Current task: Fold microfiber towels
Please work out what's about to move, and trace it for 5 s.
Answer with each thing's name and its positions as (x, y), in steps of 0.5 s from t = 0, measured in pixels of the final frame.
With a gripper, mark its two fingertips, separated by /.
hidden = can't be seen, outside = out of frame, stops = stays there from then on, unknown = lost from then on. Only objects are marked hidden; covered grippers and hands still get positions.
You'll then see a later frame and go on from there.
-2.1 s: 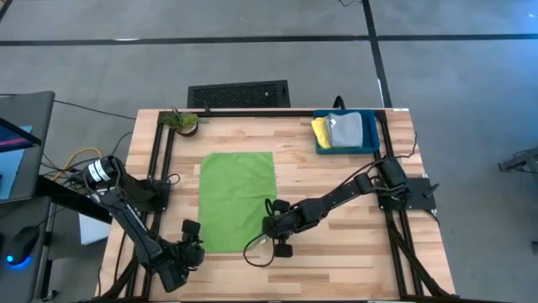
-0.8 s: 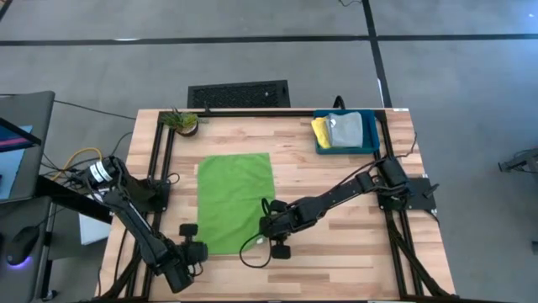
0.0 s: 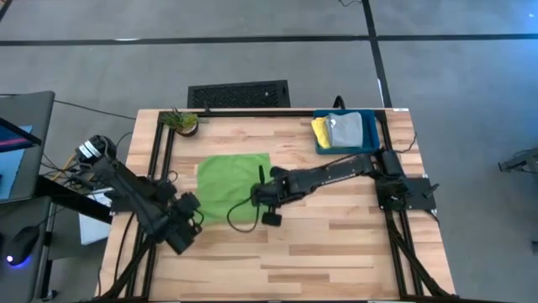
green microfiber towel: (236, 189) (238, 182) (240, 176) stops
robot's left gripper: (192, 209)/(192, 209) (195, 185)/(195, 185) (194, 167)/(194, 167) (198, 163)/(198, 163) (199, 160)/(202, 162) (199, 163)/(204, 169) (205, 201)/(208, 209) (209, 198)/(211, 206) (211, 197)/(212, 203) (209, 189)/(211, 196) (209, 194)/(210, 195)
robot's right gripper: (267, 201)/(268, 201) (272, 168)/(272, 168) (269, 149)/(270, 148) (271, 145)/(271, 144) (269, 147)/(273, 141) (272, 158)/(275, 146) (278, 174)/(280, 160) (276, 185)/(279, 170) stops

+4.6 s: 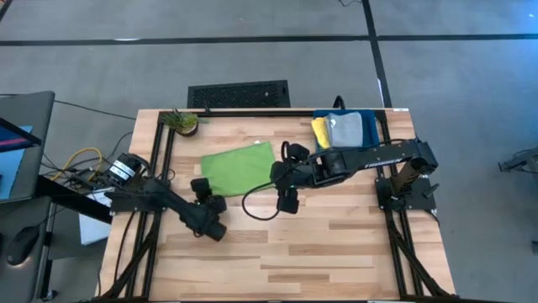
green microfiber towel: (240, 172) (237, 173) (234, 174) (233, 174) (233, 174) (234, 174) (238, 174) (243, 174) (247, 174) (252, 174) (258, 173)
robot's left gripper: (209, 189)/(211, 195) (209, 194)/(209, 194) (202, 191)/(202, 191) (202, 189)/(202, 189) (205, 187)/(205, 187) (208, 180)/(208, 180) (227, 175)/(227, 175) (232, 175)/(232, 175) (238, 175)/(238, 175) (252, 170)/(252, 170) (261, 165)/(261, 165)
robot's right gripper: (275, 187)/(279, 172) (276, 189)/(279, 174) (266, 197)/(267, 184) (259, 200)/(258, 188) (258, 192)/(259, 181) (258, 190)/(260, 179) (258, 189)/(260, 179) (257, 183)/(260, 171) (268, 169)/(273, 156) (272, 178)/(277, 164) (273, 180)/(279, 166)

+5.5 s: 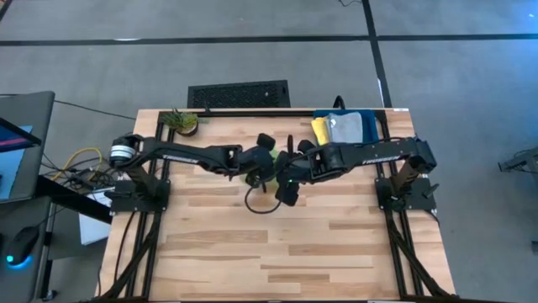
green microfiber towel: (263, 172) (263, 174) (263, 177) (253, 196) (242, 207) (241, 208) (245, 208) (248, 208) (253, 207) (260, 207) (259, 207)
robot's left gripper: (273, 159)/(273, 159) (271, 157)/(271, 157) (252, 177)/(252, 177) (232, 208)/(232, 208) (216, 225)/(216, 225) (214, 223)/(214, 223) (241, 206)/(241, 206) (244, 206)/(244, 206) (246, 199)/(246, 199) (255, 197)/(255, 197) (267, 202)/(267, 202)
robot's right gripper: (280, 180)/(286, 167) (294, 183)/(300, 169) (298, 187)/(301, 172) (284, 199)/(285, 184) (259, 219)/(257, 205) (260, 225)/(258, 213) (258, 225)/(258, 213) (259, 224)/(259, 212) (271, 224)/(270, 210) (282, 219)/(283, 204) (288, 216)/(290, 201)

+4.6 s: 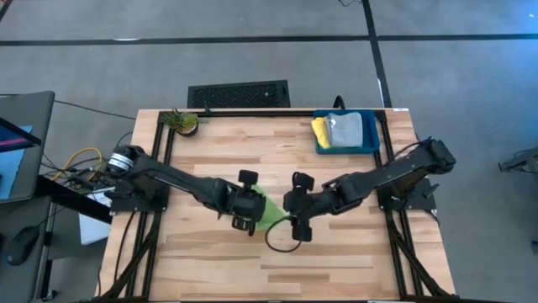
robot's left gripper: (255, 197)/(255, 197) (268, 202)/(268, 202) (275, 204)/(274, 206) (279, 200)/(279, 207) (276, 197)/(275, 204) (250, 191)/(250, 198) (239, 182)/(240, 190) stops
robot's right gripper: (283, 218)/(283, 204) (288, 216)/(290, 201) (289, 216)/(291, 201) (291, 215)/(293, 201) (293, 215)/(296, 200) (286, 228)/(292, 218) (278, 227)/(288, 226) (273, 226)/(284, 227) (274, 214)/(285, 215) (277, 211)/(278, 211) (264, 203)/(264, 203)

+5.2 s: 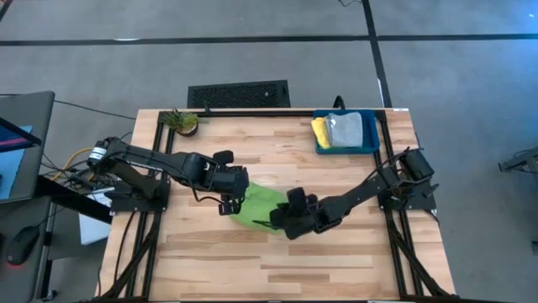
robot's left gripper: (239, 180)/(239, 188) (238, 183)/(239, 190) (249, 196)/(249, 203) (251, 192)/(251, 198) (252, 196)/(251, 202) (253, 200)/(253, 200) (252, 197)/(252, 199) (249, 192)/(250, 199) (252, 194)/(252, 202) (253, 197)/(253, 200) (251, 196)/(251, 196)
robot's right gripper: (274, 203)/(274, 203) (288, 204)/(288, 204) (286, 206)/(287, 206) (286, 207)/(287, 207) (285, 207)/(286, 206) stops

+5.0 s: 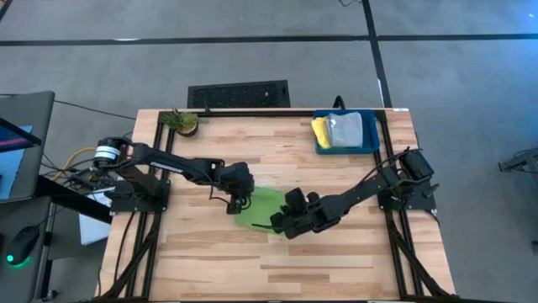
green microfiber towel: (263, 209) (263, 203) (264, 199) (264, 199) (264, 199) (264, 199) (261, 192) (261, 192) (265, 189) (288, 168) (317, 120)
robot's left gripper: (251, 196)/(251, 196) (249, 186)/(249, 186) (248, 178)/(248, 179) (247, 174)/(248, 181) (240, 179)/(241, 187) (236, 185)/(238, 193) (236, 185)/(238, 194) (236, 185)/(238, 194) (236, 187)/(237, 196) (240, 187)/(241, 196) (249, 181)/(251, 190)
robot's right gripper: (282, 208)/(282, 208) (284, 192)/(285, 192) (285, 191)/(287, 190) (282, 193)/(290, 187) (286, 221)/(287, 208) (279, 225)/(278, 213) (280, 209)/(280, 198) (280, 203)/(280, 201) (284, 198)/(284, 197) (296, 161)/(296, 160) (318, 112)/(318, 112)

